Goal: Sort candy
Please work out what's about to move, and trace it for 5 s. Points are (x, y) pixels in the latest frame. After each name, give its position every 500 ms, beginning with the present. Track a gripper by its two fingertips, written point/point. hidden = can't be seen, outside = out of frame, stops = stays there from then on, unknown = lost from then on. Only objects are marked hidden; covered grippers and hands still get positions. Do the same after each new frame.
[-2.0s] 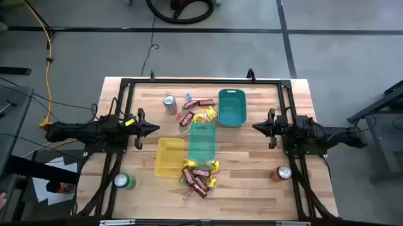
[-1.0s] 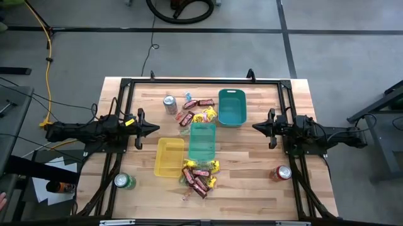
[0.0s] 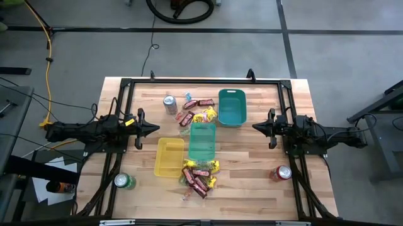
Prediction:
robot's left gripper: (160, 128)/(160, 128) (160, 128)/(160, 128) (160, 128)/(160, 128) (160, 128)/(160, 128) (160, 128)/(160, 128) (160, 128)/(160, 128) (160, 128)/(160, 128) (158, 125)/(158, 125) (172, 110)/(172, 112) (186, 112)/(191, 114) (185, 116)/(191, 120)

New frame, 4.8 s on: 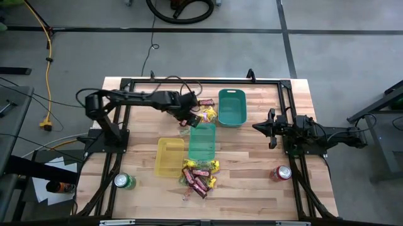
brown chocolate bar: (187, 119) (187, 119) (188, 120) (190, 122) (191, 122) (192, 122) (192, 122) (192, 122) (192, 122) (189, 122) (184, 131)
robot's left gripper: (186, 119)/(192, 122) (184, 116)/(190, 119) (185, 118)/(191, 121) (191, 116)/(195, 121) (186, 113)/(190, 117) (189, 117)/(194, 120) (191, 117)/(196, 120) (189, 119)/(195, 121) (193, 119)/(195, 120) (192, 104)/(192, 104) (174, 152)/(174, 152)

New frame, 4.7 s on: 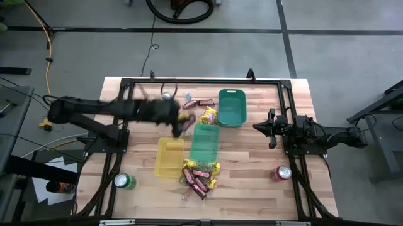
brown chocolate bar: (188, 123) (182, 137) (177, 151) (174, 156) stops
brown chocolate bar: (190, 104) (190, 104) (190, 104) (190, 104) (190, 104) (190, 104) (185, 114) (171, 143) (173, 149) (179, 151) (179, 151)
robot's left gripper: (188, 121)/(188, 121) (172, 156)/(172, 157) (175, 145)/(178, 150) (191, 94)/(196, 100) (191, 100)/(196, 106) (189, 102)/(193, 108) (194, 100)/(194, 101) (170, 145)/(170, 145) (169, 153)/(171, 156) (189, 116)/(193, 123) (199, 95)/(203, 101)

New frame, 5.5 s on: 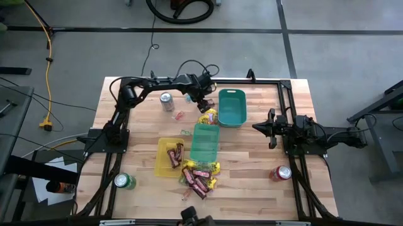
brown chocolate bar: (206, 103) (203, 102) (180, 135) (169, 153) (166, 160) (164, 164) stops
robot's left gripper: (200, 100)/(204, 107) (199, 102)/(199, 103) (180, 130)/(180, 130) (162, 157)/(162, 159) (174, 151)/(175, 159) (184, 130)/(185, 136) (183, 131)/(184, 138) (173, 132)/(173, 140) (162, 128)/(161, 137) (162, 125)/(162, 134) (161, 121)/(163, 129)
robot's right gripper: (252, 126)/(252, 126) (252, 126)/(252, 126) (252, 126)/(252, 126) (252, 126)/(252, 126) (252, 126)/(252, 126) (252, 126)/(252, 126) (267, 112)/(267, 112) (218, 133)/(218, 133) (210, 180)/(211, 174) (204, 185)/(205, 175) (208, 174)/(208, 173)

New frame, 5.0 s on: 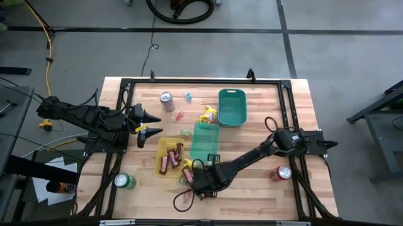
robot's left gripper: (161, 121)/(163, 129) (161, 120)/(163, 129) (161, 119)/(163, 128) (161, 118)/(163, 127) (160, 116)/(163, 125) (160, 116)/(163, 124) (160, 116)/(163, 124) (160, 116)/(163, 125) (160, 116)/(163, 124) (158, 112)/(161, 120) (154, 107)/(156, 116)
robot's right gripper: (208, 174)/(208, 173) (204, 176)/(204, 174) (209, 180)/(210, 169) (211, 173)/(211, 172) (177, 162)/(178, 161) (169, 162)/(170, 157) (182, 168)/(183, 156) (190, 187)/(193, 176) (189, 185)/(194, 175) (192, 179)/(193, 178) (169, 166)/(169, 166)

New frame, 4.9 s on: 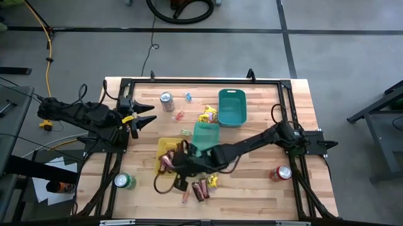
brown chocolate bar: hidden hidden (191, 180) (191, 182) (190, 183) (190, 184) (190, 183) (184, 176) (168, 162) (173, 160) (173, 160)
robot's left gripper: (155, 108)/(157, 116) (154, 107)/(157, 116) (156, 107)/(159, 116) (171, 111)/(173, 120) (175, 114)/(177, 122) (175, 114)/(177, 122) (175, 114)/(177, 122) (167, 105)/(169, 114) (162, 101)/(164, 108) stops
robot's right gripper: (172, 167)/(172, 167) (178, 179)/(178, 179) (197, 186)/(197, 186) (195, 182)/(195, 177) (195, 187)/(194, 181) (195, 190)/(194, 181) (193, 190)/(193, 184) (192, 172)/(192, 172) (174, 164)/(174, 163) (176, 167)/(177, 158) (209, 197)/(207, 185)

